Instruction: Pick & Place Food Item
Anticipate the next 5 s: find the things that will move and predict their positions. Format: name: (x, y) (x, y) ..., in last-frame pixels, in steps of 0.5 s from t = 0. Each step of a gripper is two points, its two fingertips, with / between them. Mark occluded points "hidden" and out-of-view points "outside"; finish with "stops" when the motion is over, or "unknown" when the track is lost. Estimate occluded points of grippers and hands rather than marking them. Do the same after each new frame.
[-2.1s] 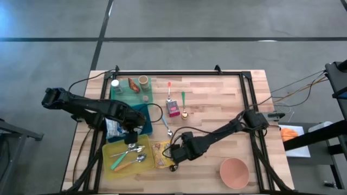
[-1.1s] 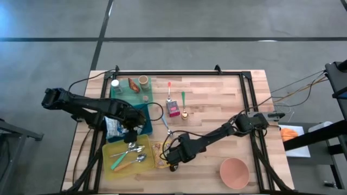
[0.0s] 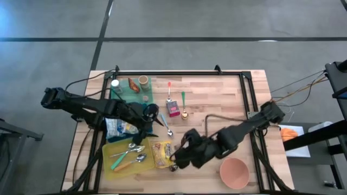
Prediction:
small glass spice shaker: (174, 157) (174, 136) (173, 132) (173, 132) (172, 133) (172, 135) (170, 138) (169, 140) (168, 140) (168, 138) (166, 133)
robot's left gripper: (163, 126)/(158, 137) (171, 124)/(166, 136) (173, 124)/(167, 136) (173, 125)/(166, 141) (177, 126)/(169, 142) (175, 131)/(169, 141) (173, 135)/(167, 143) (171, 138)/(166, 144) stops
robot's right gripper: (177, 154)/(183, 150) (176, 138)/(180, 133) (173, 138)/(176, 133) (173, 138)/(176, 134) (173, 140)/(176, 135) (172, 142)/(175, 137) (171, 144)/(173, 139) (170, 146)/(172, 141) (170, 147)/(172, 141) (170, 147)/(172, 142) (170, 149)/(173, 141)

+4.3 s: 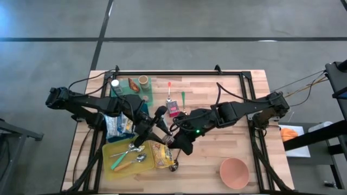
small glass spice shaker: (168, 140) (167, 135) (165, 130) (154, 111) hidden hidden hidden hidden hidden hidden (126, 102)
robot's left gripper: (170, 138)/(165, 145) (170, 139)/(164, 145) (169, 134)/(164, 141) (159, 109)/(159, 115) (132, 87)/(136, 91) (124, 94)/(128, 98) (123, 98)/(127, 101) (124, 99)/(128, 102) (123, 100)/(128, 102) (123, 100)/(130, 104) (125, 99)/(132, 103)
robot's right gripper: (170, 147)/(172, 142) (170, 148)/(172, 142) (170, 149)/(174, 138) (177, 135)/(183, 124) (186, 125)/(195, 115) (186, 126)/(196, 116) (187, 127)/(196, 116) (187, 127)/(196, 116) (187, 127)/(196, 117) (187, 127)/(196, 117) (188, 120)/(199, 111)

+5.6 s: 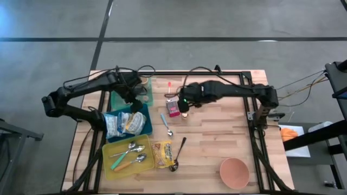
gold spoon with green handle: (184, 107) (184, 107) (184, 107) (184, 107) (184, 107) (186, 107) (191, 108) (192, 109) stops
robot's left gripper: (137, 102)/(141, 108) (137, 105)/(139, 113) (134, 106)/(135, 113) stops
robot's right gripper: (186, 106)/(199, 101) (182, 107)/(194, 104) (182, 105)/(194, 103) (184, 106)/(196, 104) (183, 106)/(195, 103) (186, 109)/(198, 105) (189, 109)/(200, 105) (189, 111)/(195, 108) (190, 113)/(194, 111) (193, 113)/(193, 112) (195, 111)/(195, 111)

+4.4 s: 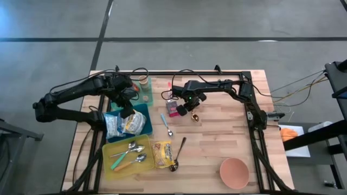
gold spoon with green handle: (191, 110) (193, 111) (195, 112) (197, 113) (193, 117) (189, 117) (187, 117) (187, 117) (187, 117) (183, 119) (169, 117)
robot's left gripper: (132, 107)/(135, 114) (132, 107)/(135, 113) (133, 106)/(136, 113) (145, 101)/(150, 104) (162, 102)/(166, 101) (171, 105)/(175, 104) (177, 105)/(181, 103) (180, 105)/(183, 104) (181, 105)/(181, 105) (181, 106)/(181, 106) (166, 108)/(166, 108)
robot's right gripper: (192, 113)/(194, 112) (193, 111)/(193, 111) (196, 110)/(196, 110) (195, 112)/(196, 112) (191, 116)/(191, 115) (187, 116)/(187, 116) (185, 116)/(185, 116) (185, 114)/(185, 114) (185, 115)/(185, 115) (183, 116)/(186, 113) (180, 121)/(187, 114)

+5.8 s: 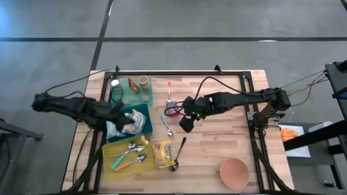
gold spoon with green handle: (136, 132) (131, 140) (125, 146) (125, 149) stops
robot's left gripper: (135, 121)/(136, 121) (130, 132)/(130, 133) (128, 141)/(128, 141) (127, 149)/(126, 149) (130, 150)/(130, 150) (131, 151)/(131, 151) (136, 150)/(136, 151) (139, 149)/(139, 150) (139, 149)/(139, 150) (139, 149)/(139, 150) (138, 149)/(138, 154)
robot's right gripper: (182, 122)/(188, 113) (182, 122)/(188, 114) (182, 122)/(188, 114) (182, 124)/(188, 115) (183, 128)/(189, 119) (183, 128)/(189, 119) (187, 128)/(193, 119) (200, 116)/(206, 107) (199, 114)/(205, 106) (194, 119)/(201, 110) (194, 119)/(201, 111)

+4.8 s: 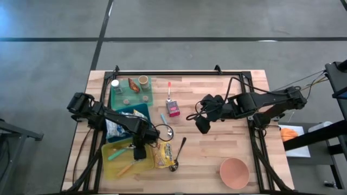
black ladle spoon: (177, 157) (177, 157) (177, 157) (177, 157) (177, 157) (177, 157) (177, 157) (177, 157) (181, 153) (183, 149) (177, 124)
robot's left gripper: (139, 149)/(139, 152) (138, 148)/(139, 155) (144, 140)/(148, 146) (139, 133)/(144, 138) (138, 129)/(143, 134) (132, 126)/(136, 131) (130, 127)/(134, 132) (131, 126)/(135, 131) (131, 126)/(135, 131) (133, 124)/(138, 129) (145, 117)/(149, 121)
robot's right gripper: (194, 119)/(201, 110) (196, 124)/(201, 113) (196, 140)/(196, 127) (193, 151)/(189, 139) (189, 160)/(182, 150) (183, 159)/(178, 152) (181, 154)/(178, 151) (181, 152)/(179, 150) (186, 149)/(186, 148) (192, 149)/(192, 148) (181, 127)/(181, 127)

